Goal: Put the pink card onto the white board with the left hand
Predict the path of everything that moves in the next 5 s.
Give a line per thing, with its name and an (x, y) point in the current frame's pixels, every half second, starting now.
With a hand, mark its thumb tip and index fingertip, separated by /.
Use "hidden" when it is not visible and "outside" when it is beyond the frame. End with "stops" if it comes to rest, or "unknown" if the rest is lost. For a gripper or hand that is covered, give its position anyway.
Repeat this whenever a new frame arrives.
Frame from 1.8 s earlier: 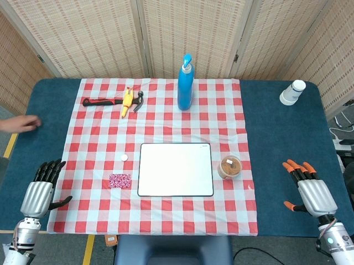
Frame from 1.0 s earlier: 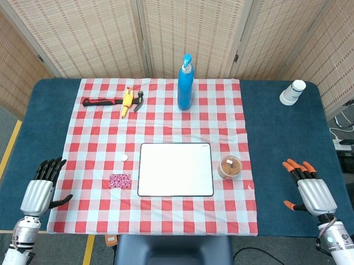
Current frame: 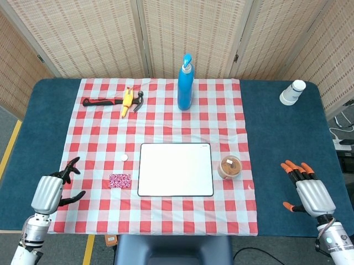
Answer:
pink patterned card: (120, 181) (120, 181) (120, 181) (120, 181) (120, 181) (120, 181) (120, 181) (121, 180) (133, 175) (158, 170) (171, 169)
left robot hand: (85, 192)/(79, 158) (103, 193)/(102, 172) (113, 192)/(113, 174) (116, 191)/(117, 173) (118, 190)/(119, 171) (118, 190)/(119, 171) (118, 190)/(119, 173) (119, 188)/(119, 173) (130, 183)/(131, 168) (155, 178)/(156, 163) (168, 177)/(170, 160)
right robot hand: (284, 203)/(282, 165) (285, 203)/(284, 164) (286, 203)/(285, 163) (286, 202)/(285, 163) (286, 202)/(285, 163) (287, 202)/(286, 162) (287, 201)/(286, 162) (287, 201)/(287, 161) (288, 200)/(287, 161) (289, 199)/(289, 160) (290, 198)/(291, 159)

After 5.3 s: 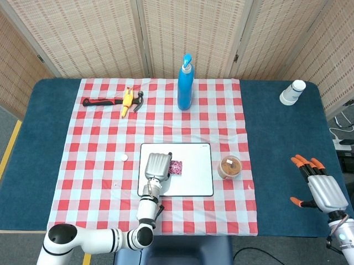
small white round magnet: (124, 157) (124, 157) hidden (124, 157) (124, 157) (124, 157) (125, 157) (130, 156) (151, 159) (172, 164) (173, 164)
left robot hand: (169, 175)/(171, 155) (151, 169)/(152, 150) (126, 164)/(127, 148) (124, 165)/(124, 150) (125, 164)/(125, 151) (124, 162)/(124, 152) (124, 162)/(124, 153) (129, 160)/(129, 152) (150, 164)/(151, 155) (171, 169)/(172, 160) (172, 168)/(173, 159)

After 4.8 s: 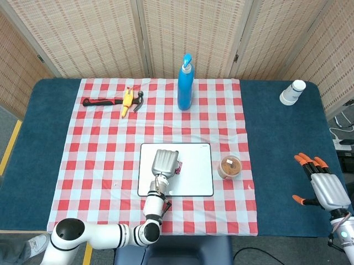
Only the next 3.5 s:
small white round magnet: (176, 165) (169, 163) (171, 165) (173, 165) stops
left robot hand: (175, 169)/(176, 160) (168, 167)/(169, 158) (170, 169)/(171, 160) (173, 169)/(174, 161) (174, 171)/(175, 153) (157, 164)/(158, 146) (118, 167)/(119, 139) (87, 181)/(86, 149)

